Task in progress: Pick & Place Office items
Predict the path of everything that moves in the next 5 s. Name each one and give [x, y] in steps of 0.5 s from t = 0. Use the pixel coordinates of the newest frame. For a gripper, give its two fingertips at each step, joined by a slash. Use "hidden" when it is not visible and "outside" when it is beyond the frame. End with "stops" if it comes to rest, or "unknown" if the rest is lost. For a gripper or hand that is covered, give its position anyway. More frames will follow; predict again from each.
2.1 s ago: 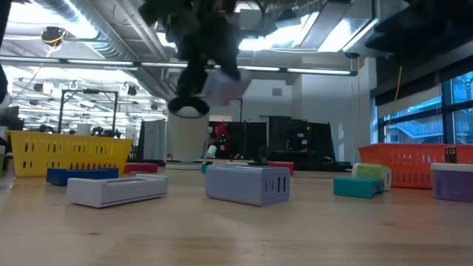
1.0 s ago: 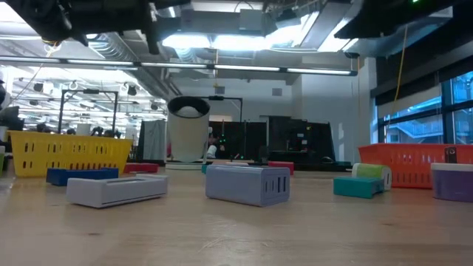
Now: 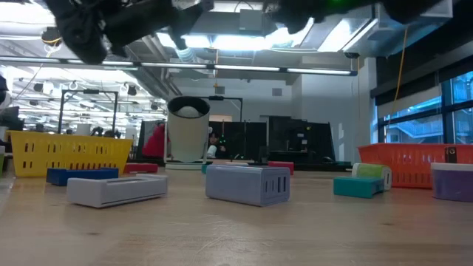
robot's left gripper: [210, 0]/outside outside outside outside outside outside outside outside outside outside [170, 18]/outside
robot's right gripper: [268, 11]/[280, 5] outside outside outside outside outside outside outside outside outside [368, 22]/[371, 29]

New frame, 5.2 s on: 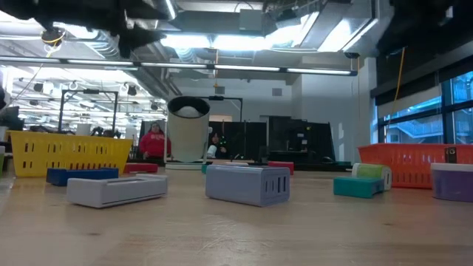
pale lavender box: [387, 12] [394, 57] [402, 102] [410, 136] [418, 154] [415, 160] stops
robot's right gripper: [382, 43]/[385, 49] [408, 84]/[411, 90] [414, 119]/[417, 126] [422, 143]/[425, 147] [423, 152]/[427, 154] [421, 152]/[425, 155] [399, 120]/[405, 126] [410, 76]/[409, 91] outside/[464, 91] outside/[461, 114] [466, 140]/[458, 146]

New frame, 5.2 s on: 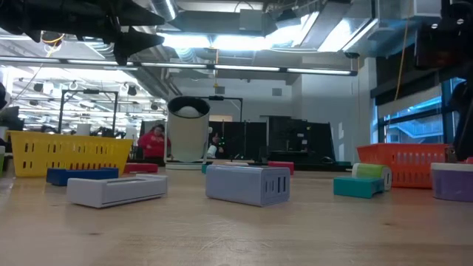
purple and white sharpener: [456, 181] [456, 181] [456, 181] [455, 181] [454, 181] [441, 154] [412, 87] [407, 91] [409, 113] [406, 130] [398, 133]
robot's left gripper: [166, 40]/[165, 23] [166, 41]/[165, 24] [165, 43]/[165, 27] [165, 42]/[165, 25] [165, 42]/[165, 25] [165, 40]/[164, 23] [160, 24]/[156, 5] [160, 25]/[156, 6] [160, 26]/[156, 7] [162, 34]/[161, 17] [162, 34]/[161, 18]
robot's right gripper: [470, 142]/[460, 149] [456, 138]/[450, 147] [459, 154]/[451, 160] [459, 183]/[452, 182] [459, 183]/[454, 182] [440, 168]/[438, 169] [403, 69]/[402, 78] [401, 67]/[400, 78] [408, 112]/[408, 123] [401, 122]/[403, 132] [387, 121]/[389, 131]

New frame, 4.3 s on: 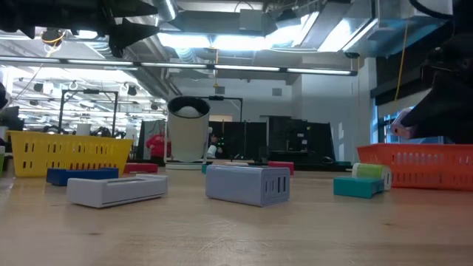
purple and white sharpener: [409, 126] [402, 133] [392, 132] [395, 138] [400, 147] hidden hidden hidden hidden hidden hidden
robot's left gripper: [160, 31]/[159, 13] [162, 34]/[161, 17] [162, 34]/[161, 18] [162, 34]/[161, 18] [162, 34]/[161, 18] [162, 34]/[161, 18] [161, 40]/[161, 24] [161, 46]/[161, 31] stops
robot's right gripper: [405, 116]/[405, 127] [394, 125]/[397, 135] [387, 123]/[389, 132] [382, 110]/[383, 124] [378, 106]/[380, 124] [372, 83]/[378, 95] [358, 99]/[364, 111] [378, 132]/[385, 138] [384, 145]/[390, 147] [376, 153]/[381, 156] [366, 148]/[373, 154]

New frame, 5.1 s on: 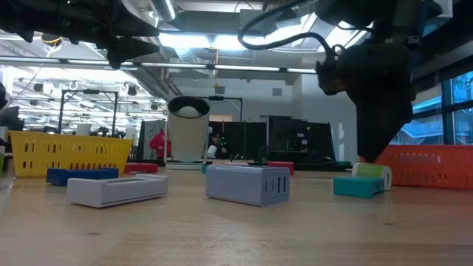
green and white sharpener: [372, 177] [372, 177] [373, 177] [374, 178] [372, 167] [353, 112] [365, 71] [386, 67] [416, 109] [432, 133] [439, 145]
robot's right gripper: [363, 147]/[369, 153] [365, 156]/[371, 161] [368, 168]/[373, 173] [371, 169]/[374, 173] [369, 162]/[371, 166] [339, 97]/[342, 105] [365, 56]/[369, 63] [389, 57]/[391, 64] [417, 99]/[418, 108] [436, 120]/[439, 128] [439, 141]/[442, 146]

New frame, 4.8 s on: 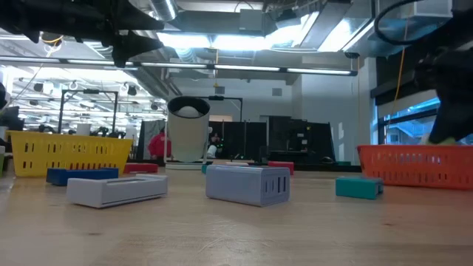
robot's right gripper: [437, 136]/[441, 141] [438, 141]/[443, 147] [441, 141]/[447, 149] [432, 116]/[432, 127] [394, 33]/[375, 48] [410, 83]/[374, 93] [392, 129]/[353, 129] [384, 159]/[340, 153] [381, 153]/[334, 149] [387, 188]/[337, 180] [377, 187]/[349, 183]

